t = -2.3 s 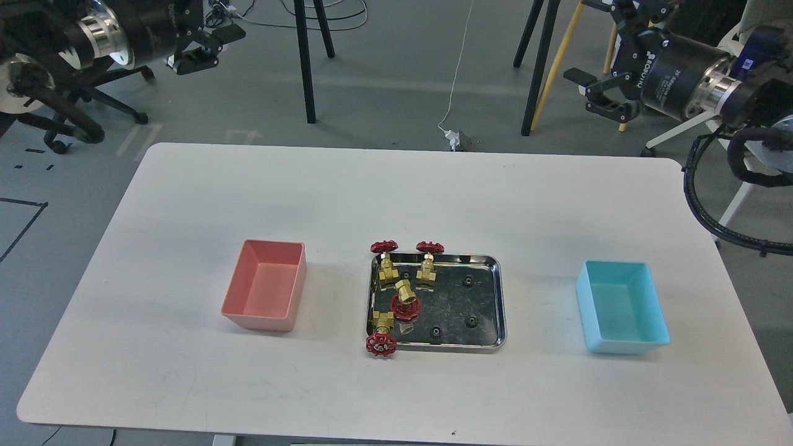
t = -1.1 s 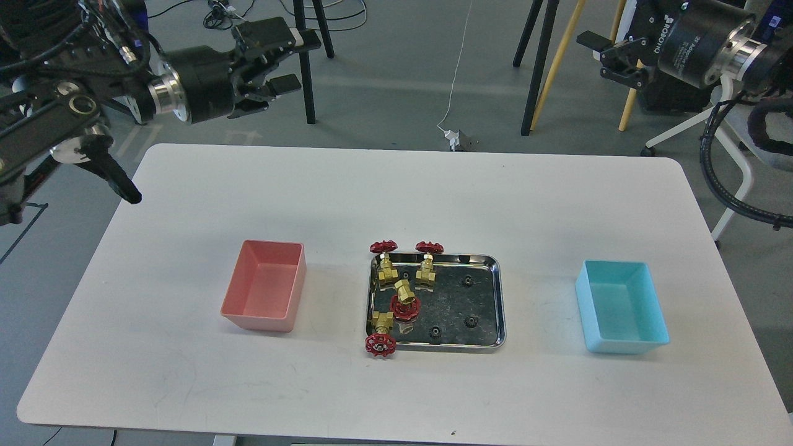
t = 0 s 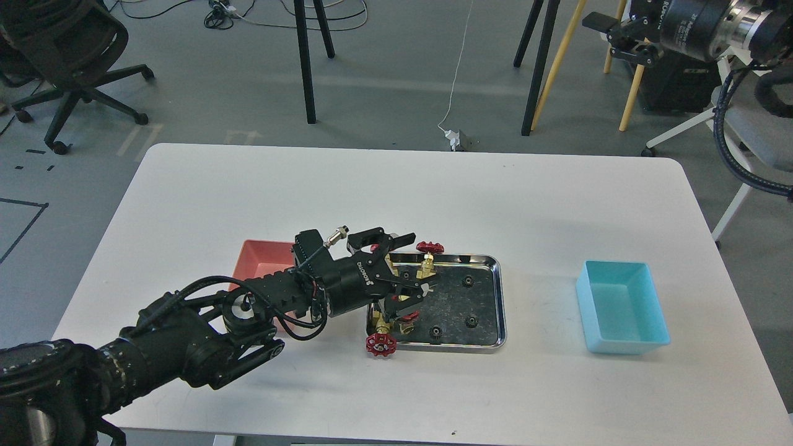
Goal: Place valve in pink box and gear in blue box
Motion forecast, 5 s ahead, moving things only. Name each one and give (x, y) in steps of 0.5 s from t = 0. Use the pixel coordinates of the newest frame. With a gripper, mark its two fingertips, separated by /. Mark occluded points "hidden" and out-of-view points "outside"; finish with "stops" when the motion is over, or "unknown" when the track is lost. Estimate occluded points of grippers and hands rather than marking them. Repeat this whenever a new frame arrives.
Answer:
brass valve with red handwheel: (405, 301) (405, 301) (405, 301) (405, 301) (405, 300) (338, 274) (252, 247) (249, 269) (276, 280) stops
robot's left gripper: (434, 270)/(409, 235) (433, 299)/(410, 265) (422, 308)/(402, 277) (424, 295)/(407, 273) (418, 286)/(415, 281) (395, 234)/(391, 229) (260, 231)/(255, 227) (263, 262)/(239, 244) (265, 194)/(230, 187) outside/(158, 31) outside
robot's right gripper: outside/(583, 15) outside/(583, 19) outside/(582, 23) outside/(582, 25) outside/(580, 28) outside/(583, 29) outside/(577, 31) outside/(559, 39) outside/(556, 32) (461, 133)/(495, 149) (450, 306)/(484, 281)

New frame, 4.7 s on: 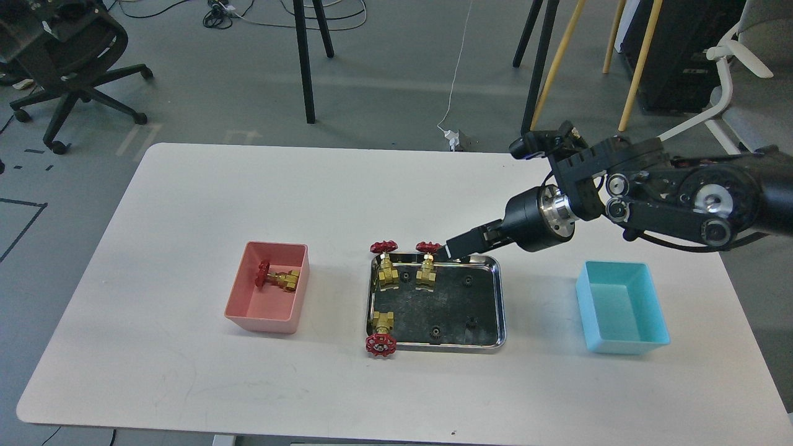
robot's right gripper: (439, 254)/(477, 243) (457, 328)/(488, 298) (465, 321)/(491, 294) (468, 322)/(492, 297) (476, 324)/(499, 298) (455, 325)/(479, 300) (455, 335)/(479, 309) (467, 335)/(488, 312) (473, 333)/(492, 309) (475, 332)/(489, 315) (475, 334)/(488, 318)

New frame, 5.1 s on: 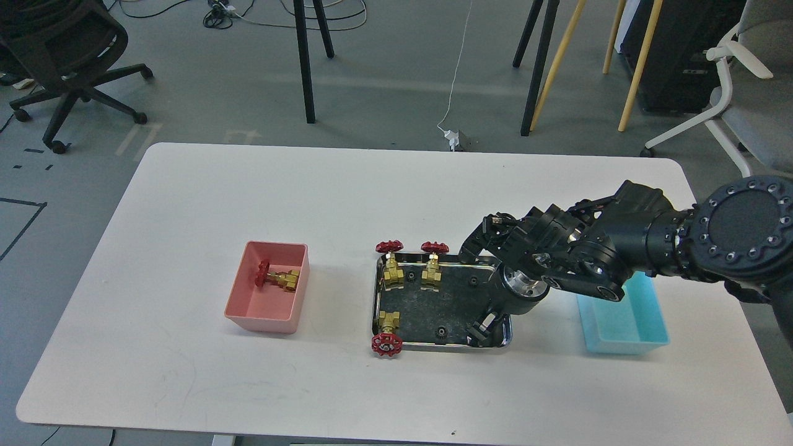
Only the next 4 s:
small black gear: hidden (468, 337) (471, 339) (440, 269) (518, 268) (647, 290) (620, 316) (637, 331) (637, 331)
robot's right gripper: (474, 333)/(487, 317) (470, 330)/(482, 315) (474, 328)/(479, 322) (438, 270)/(444, 265) (510, 215)/(517, 214) (641, 288)/(651, 290) (606, 293)/(635, 300) (585, 110)/(606, 134) outside/(563, 28)

